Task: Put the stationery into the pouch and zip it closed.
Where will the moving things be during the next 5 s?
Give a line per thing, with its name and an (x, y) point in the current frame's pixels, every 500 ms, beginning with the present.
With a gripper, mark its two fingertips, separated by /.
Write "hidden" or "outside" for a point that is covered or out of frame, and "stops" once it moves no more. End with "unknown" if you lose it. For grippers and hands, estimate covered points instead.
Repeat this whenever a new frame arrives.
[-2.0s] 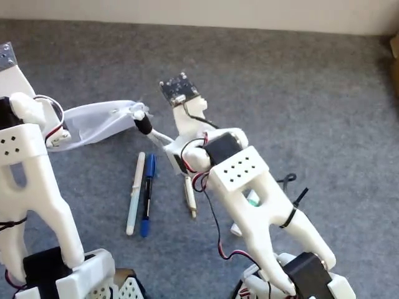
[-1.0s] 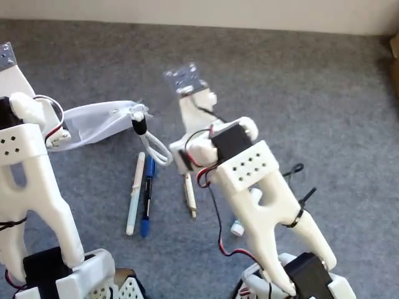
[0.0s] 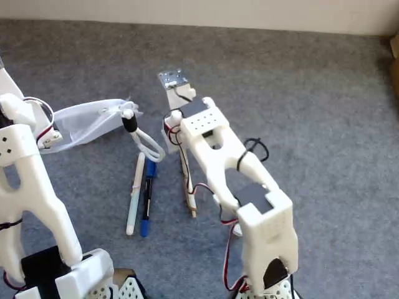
beige pen: (187, 179) (187, 179) (193, 182) (201, 184) (208, 182) (205, 178) (185, 154) (184, 157) (184, 159) (183, 162) (192, 175)
right gripper: (175, 153)/(193, 146) (176, 154)/(189, 149) (179, 156)/(188, 153) (184, 156)/(191, 152) (190, 149)/(197, 146) (186, 141)/(194, 137) (161, 116)/(174, 110) (161, 118)/(174, 112) (160, 120)/(175, 114) (160, 122)/(175, 115) (171, 138)/(186, 130)

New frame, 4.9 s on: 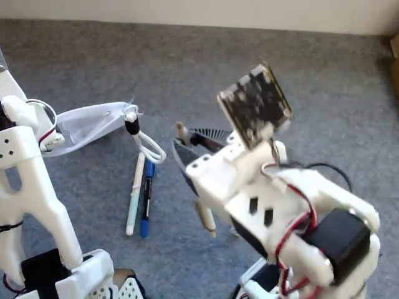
beige pen: (196, 179) (165, 148) (134, 131) (96, 116) (81, 112) (70, 109) (73, 117) (85, 129) (85, 134) stops
right gripper: (174, 141)/(189, 132) (154, 119)/(169, 113) (132, 113)/(149, 103) (84, 107)/(96, 96) (63, 102)/(74, 91) (47, 98)/(58, 86) (53, 107)/(64, 92) (76, 126)/(92, 105) (92, 137)/(115, 112) (143, 146)/(167, 130) (194, 154)/(219, 148)

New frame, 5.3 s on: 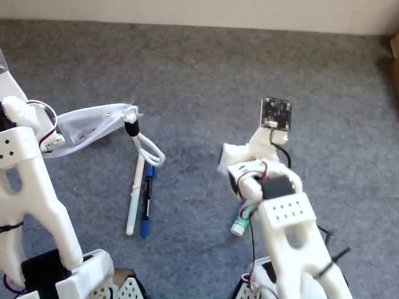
translucent zipper pouch: (87, 130) (87, 132) (87, 131) (87, 131) (87, 131) (87, 131) (87, 131) (87, 131) (87, 130) (90, 126) (96, 123)
green and white glue stick: (247, 212) (246, 214) (245, 219) (245, 219) (245, 219) (246, 219) (244, 205) (238, 191) (221, 174) (194, 153) (156, 141)
left gripper: (59, 142)/(62, 138) (60, 145)/(63, 141) (61, 144)/(64, 140) (61, 144)/(64, 140) (61, 144)/(64, 140) (61, 144)/(64, 140) (61, 144)/(64, 140) (61, 144)/(64, 140) (61, 143)/(64, 139) (64, 139)/(66, 135) (69, 135)/(72, 131)
right gripper: (221, 159)/(247, 157) (239, 189)/(262, 197) (243, 190)/(265, 199) (243, 193)/(264, 203) (243, 201)/(263, 209) (246, 202)/(261, 208) (245, 187)/(257, 193) (237, 173)/(250, 178) (215, 156)/(233, 157) (181, 140)/(203, 134) (138, 132)/(159, 119)

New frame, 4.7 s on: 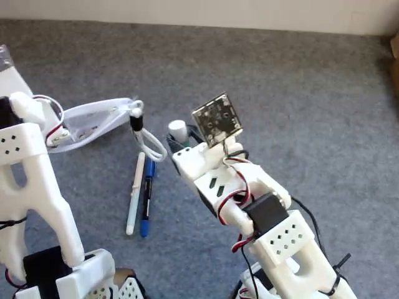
translucent zipper pouch: (92, 124) (98, 123) (101, 122) (101, 122) (101, 122) (102, 122) (102, 122) (94, 123) (86, 124) stops
green and white glue stick: (183, 146) (138, 137) (108, 117) (95, 112) (101, 113) (95, 128) (94, 131) (88, 131) (82, 131) stops
left gripper: (65, 136)/(68, 133) (72, 134)/(75, 130) (75, 133)/(77, 129) (75, 133)/(77, 129) (75, 133)/(77, 129) (76, 132)/(78, 128) (76, 132)/(78, 128) (68, 135)/(71, 131) (61, 138)/(64, 134) stops
right gripper: (167, 136)/(189, 126) (119, 129)/(139, 114) (88, 111)/(107, 94) (76, 108)/(94, 90) (85, 109)/(101, 95) (90, 112)/(110, 91) (102, 116)/(123, 96) (117, 126)/(139, 109) (135, 138)/(157, 125) (141, 147)/(163, 136) (139, 156)/(162, 148)

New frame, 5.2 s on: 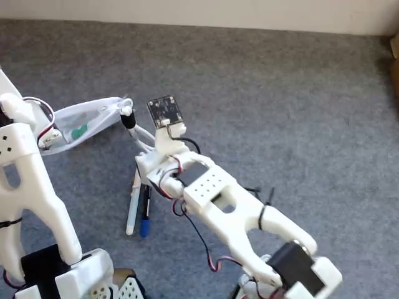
translucent zipper pouch: (84, 124) (84, 124) (84, 125) (84, 126) (84, 126) (84, 125) (80, 122) (80, 120) (85, 125) (74, 124) (59, 124)
green and white glue stick: (80, 131) (80, 131) (80, 132) (80, 132) (80, 132) (80, 132) (77, 129) (77, 128) (80, 131) (69, 132) (54, 132)
blue and black marker: (148, 195) (148, 195) (148, 195) (153, 201) (165, 213) (178, 221) (174, 217) (157, 203) (149, 198) (155, 197) (155, 197)
left gripper: (60, 138)/(62, 135) (60, 138)/(62, 135) (60, 139)/(62, 136) (60, 141)/(62, 137) (60, 141)/(62, 137) (60, 141)/(62, 137) (59, 140)/(62, 137) (59, 140)/(62, 136) (60, 140)/(62, 136) (50, 141)/(52, 138) (37, 143)/(39, 140)
right gripper: (138, 161)/(160, 153) (141, 169)/(161, 167) (142, 171)/(160, 169) (148, 174)/(160, 173) (158, 183)/(166, 181) (167, 191)/(175, 188) (162, 186)/(171, 183) (147, 171)/(156, 169) (140, 165)/(154, 161) (140, 164)/(161, 158) (142, 168)/(162, 164)

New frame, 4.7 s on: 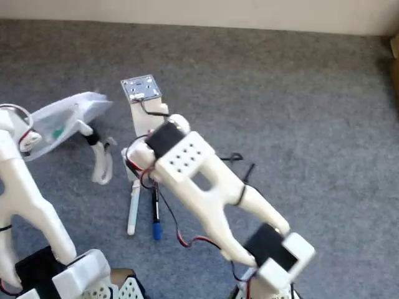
translucent zipper pouch: (64, 124) (57, 124) (57, 124) (57, 124) (65, 123) (77, 121) (87, 120) (96, 119) (100, 118) stops
green and white glue stick: (59, 132) (52, 132) (52, 132) (53, 132) (58, 130) (69, 127) (80, 126) (90, 125) (94, 125) stops
blue and black marker: (155, 197) (155, 197) (157, 198) (159, 199) (163, 194) (166, 178) (171, 156) (177, 135) (179, 97) (174, 64) (137, 68)
left gripper: (40, 143)/(42, 139) (34, 144)/(37, 140) (34, 144)/(37, 140) (35, 143)/(38, 140) (44, 141)/(46, 137) (59, 137)/(61, 133) (68, 134)/(70, 130) (77, 131)/(79, 128) (80, 130)/(83, 126) stops
right gripper: (136, 165)/(158, 161) (145, 169)/(165, 166) (150, 169)/(163, 167) (153, 167)/(162, 166) (154, 161)/(164, 159) (159, 143)/(169, 141) (166, 119)/(180, 117) (173, 94)/(190, 92) (185, 49)/(206, 50) (186, 16)/(211, 17) (143, 26)/(165, 25)

